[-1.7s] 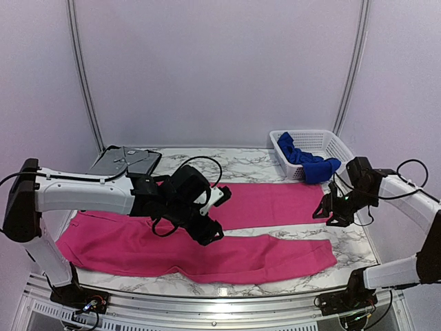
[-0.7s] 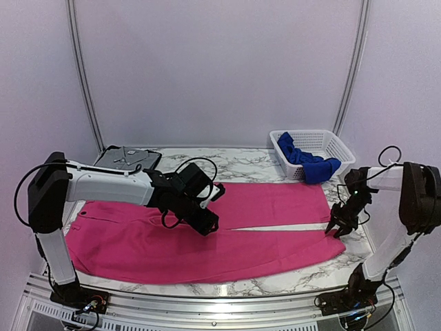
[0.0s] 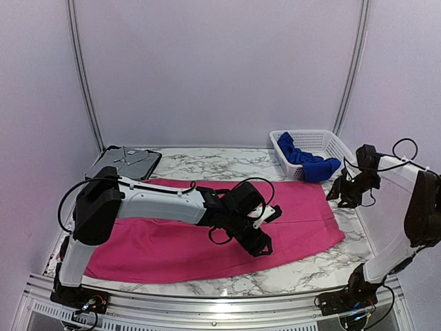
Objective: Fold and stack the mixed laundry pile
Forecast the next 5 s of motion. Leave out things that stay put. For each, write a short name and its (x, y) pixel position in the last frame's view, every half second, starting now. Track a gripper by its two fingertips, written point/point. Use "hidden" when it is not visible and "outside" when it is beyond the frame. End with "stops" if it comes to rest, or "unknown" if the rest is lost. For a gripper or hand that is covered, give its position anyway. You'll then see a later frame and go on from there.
robot's left gripper: (258, 242)/(270, 254) (276, 260)/(287, 271) (281, 270)/(286, 288) (282, 268)/(284, 287) (276, 263)/(278, 283) (283, 274)/(282, 293) (285, 288)/(284, 296) (278, 277)/(278, 288) (262, 244)/(266, 249) (288, 265)/(291, 271) (297, 271)/(298, 279)
robot's right gripper: (327, 198)/(338, 205) (324, 195)/(333, 202) (304, 214)/(313, 219) (284, 246)/(289, 246) (310, 264)/(312, 265) (302, 232)/(314, 236) (290, 241)/(299, 242) (298, 247)/(299, 247) (302, 253)/(302, 253) (301, 240)/(302, 240) (301, 249)/(304, 249)

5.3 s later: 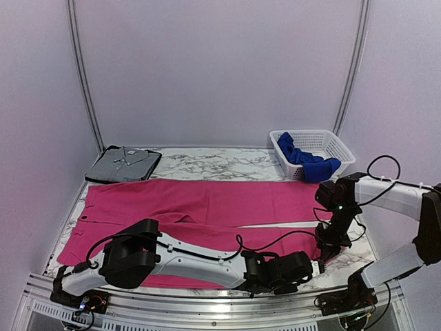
pink trousers: (194, 232) (194, 232) (194, 232) (195, 232) (197, 232) (199, 232) (201, 233) (201, 233) (203, 228) stops
robot's left gripper: (292, 268)/(294, 276) (289, 266)/(291, 275) (289, 266)/(291, 275) (289, 266)/(291, 275) (289, 265)/(291, 274) (285, 258)/(289, 273) (241, 184)/(265, 199) (137, 219)/(162, 215) (121, 215)/(143, 211) (127, 203)/(146, 200) (117, 222)/(137, 218)
robot's right gripper: (321, 262)/(322, 262) (316, 218)/(327, 223) (310, 230)/(320, 232) (314, 245)/(324, 248) (340, 255)/(343, 257) (332, 197)/(346, 210) (304, 182)/(322, 193) (292, 236)/(310, 245) (296, 215)/(312, 221) (282, 190)/(294, 193) (293, 209)/(303, 212)

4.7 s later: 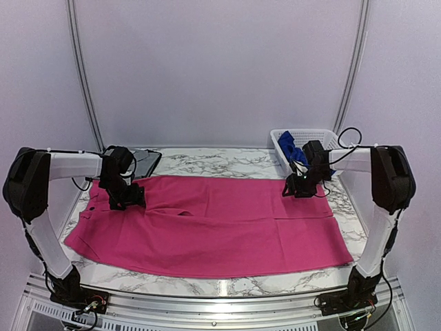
pink trousers: (204, 226) (203, 233) (203, 237) (203, 237) (203, 237) (203, 236) (204, 236) (204, 236) (204, 236) (204, 235) (203, 239)
blue garment: (308, 159) (309, 163) (310, 166) stops
robot's left gripper: (126, 209)/(145, 205) (113, 234)/(133, 228) (111, 191)/(131, 184) (100, 186)/(119, 177) (93, 181)/(110, 171) (81, 182)/(97, 171) (82, 191)/(92, 183) (85, 183)/(92, 179) (89, 187)/(97, 183) (94, 184)/(94, 184) (70, 171)/(70, 171)
robot's right gripper: (284, 196)/(296, 198) (293, 215)/(304, 218) (304, 184)/(314, 187) (327, 196)/(334, 199) (320, 194)/(327, 197) (323, 193)/(323, 193) (324, 190)/(324, 190) (323, 192)/(323, 192) (323, 192)/(323, 192) (323, 190)/(323, 190) (342, 187)/(342, 187)

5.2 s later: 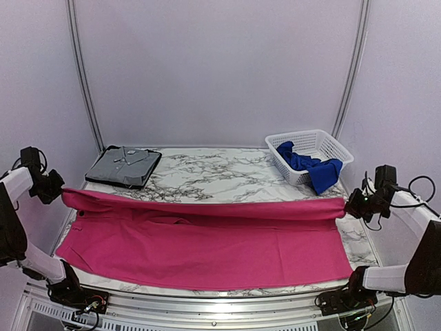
pink trousers: (202, 243) (198, 248) (198, 248) (200, 232) (204, 221) stops
robot's left gripper: (61, 190)/(61, 190) (44, 203)/(55, 189) (91, 204)/(104, 197) (102, 216)/(111, 211) (111, 195)/(122, 188) (77, 186)/(93, 168) (72, 193)/(87, 175) (66, 202)/(78, 187) (80, 207)/(85, 199) (78, 181)/(78, 181) (68, 199)/(68, 199)
robot's right gripper: (346, 208)/(346, 208) (352, 199)/(361, 210) (294, 217)/(304, 222) (290, 211)/(298, 217) (310, 194)/(318, 200) (325, 220)/(333, 227) (328, 228)/(334, 234) (336, 222)/(336, 222) (336, 222)/(336, 222) (342, 198)/(342, 198) (349, 220)/(349, 220)

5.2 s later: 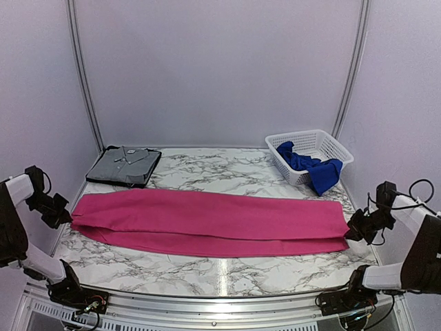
pink trousers: (205, 223) (205, 225) (205, 226) (205, 228) (205, 228) (205, 229) (205, 229) (205, 230) (205, 231) (205, 232) (206, 234)
robot's left gripper: (71, 219)/(71, 219) (64, 200)/(64, 200) (64, 227)/(64, 227) (58, 214)/(58, 214) (51, 226)/(62, 213) (103, 207)/(115, 200) (100, 224)/(111, 219) (151, 175)/(163, 174) (166, 204)/(173, 208) (165, 218)/(171, 224) (169, 224)/(174, 233)
robot's right gripper: (346, 235)/(346, 235) (355, 203)/(355, 203) (350, 242)/(350, 242) (358, 220)/(358, 220) (351, 225)/(358, 237) (311, 198)/(321, 208) (306, 217)/(316, 227) (306, 200)/(314, 207) (286, 186)/(294, 192) (248, 180)/(256, 184) (212, 184)/(220, 187)

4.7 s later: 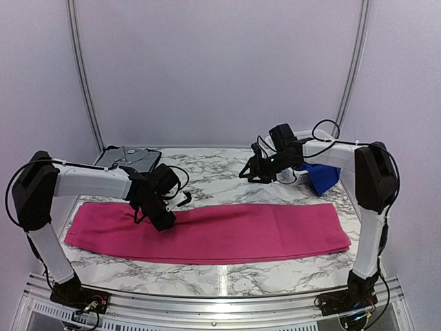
robot's left gripper: (166, 220)/(171, 227) (169, 227)/(174, 238) (143, 190)/(161, 200) (144, 194)/(160, 195) (153, 213)/(165, 217) (157, 210)/(157, 210) (132, 164)/(157, 174) (134, 213)/(159, 213) (132, 206)/(155, 201) (131, 193)/(155, 187) (132, 194)/(155, 187)
robot's right gripper: (240, 176)/(248, 181) (203, 196)/(210, 198) (203, 221)/(205, 222) (196, 237)/(197, 237) (199, 246)/(199, 245) (211, 246)/(213, 245) (233, 242)/(240, 239) (279, 232)/(289, 235) (299, 218)/(306, 224) (337, 219)/(349, 228) (337, 223)/(354, 231)

